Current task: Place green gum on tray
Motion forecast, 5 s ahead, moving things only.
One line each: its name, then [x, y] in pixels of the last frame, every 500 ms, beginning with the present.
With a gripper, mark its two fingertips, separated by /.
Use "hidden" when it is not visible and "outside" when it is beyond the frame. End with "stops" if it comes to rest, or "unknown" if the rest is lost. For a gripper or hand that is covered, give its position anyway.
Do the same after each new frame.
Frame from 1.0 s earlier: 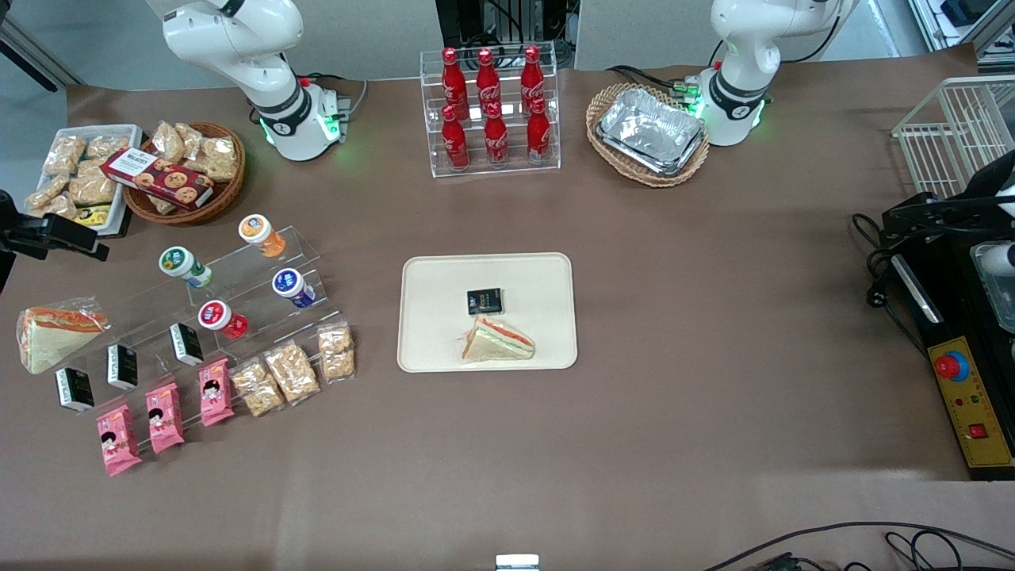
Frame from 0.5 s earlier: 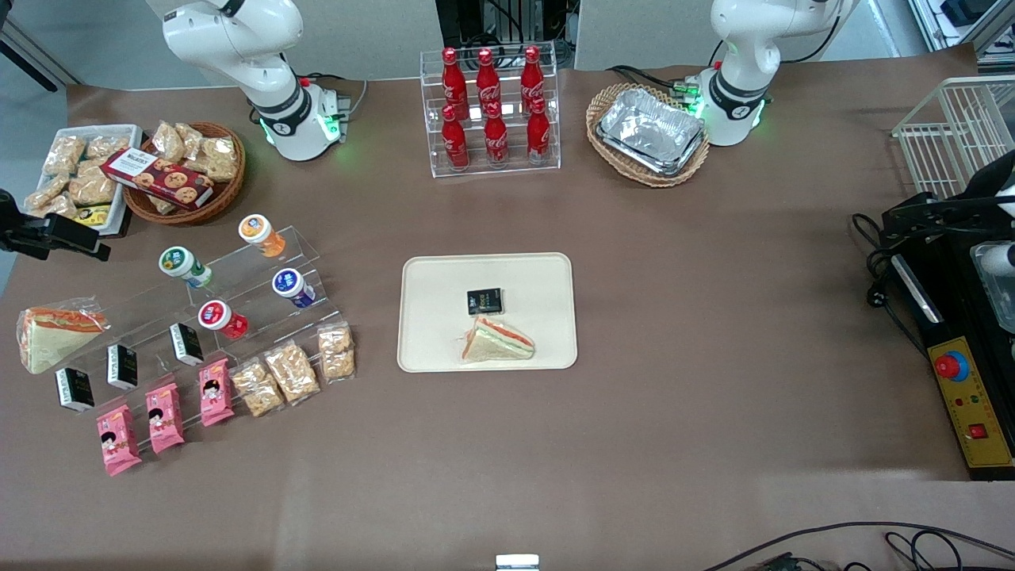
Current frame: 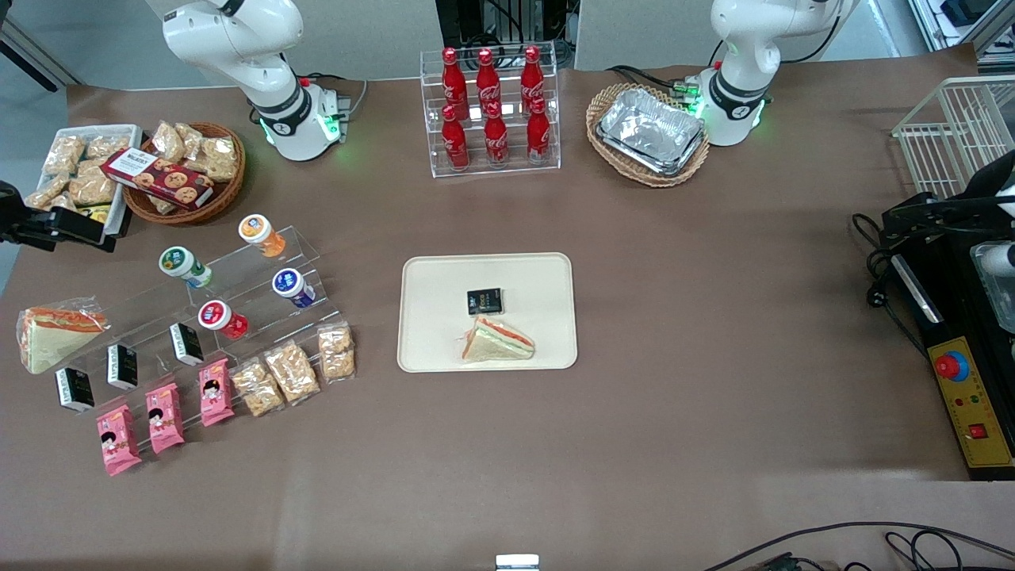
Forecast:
green gum bottle: [184, 266] [184, 266] [184, 266] [184, 266] [184, 266] [184, 266] [184, 266] [181, 266] [160, 264] [128, 243] [133, 226]
gripper: [60, 246]/[113, 246] [98, 248]/[147, 247] [113, 242]/[161, 240] [131, 240]/[176, 240] [151, 244]/[194, 245] [160, 250]/[201, 252] [161, 262]/[202, 265] [170, 268]/[196, 270] [151, 265]/[177, 267] [109, 240]/[138, 240] [102, 218]/[132, 218]

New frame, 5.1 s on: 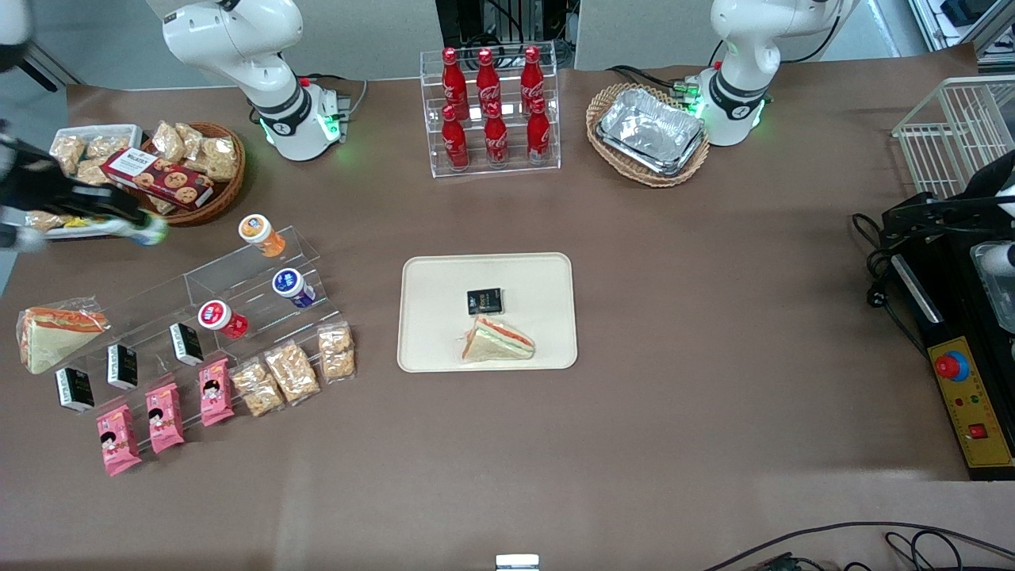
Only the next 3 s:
green gum bottle: [133, 224] [250, 240] [349, 265] [404, 285] [417, 291] [425, 292] [425, 292]
gripper: [118, 219]/[148, 221] [266, 233]/[297, 237] [354, 258]/[381, 262] [391, 284]/[416, 288] [405, 291]/[429, 295] [411, 291]/[441, 295] [392, 291]/[433, 295]

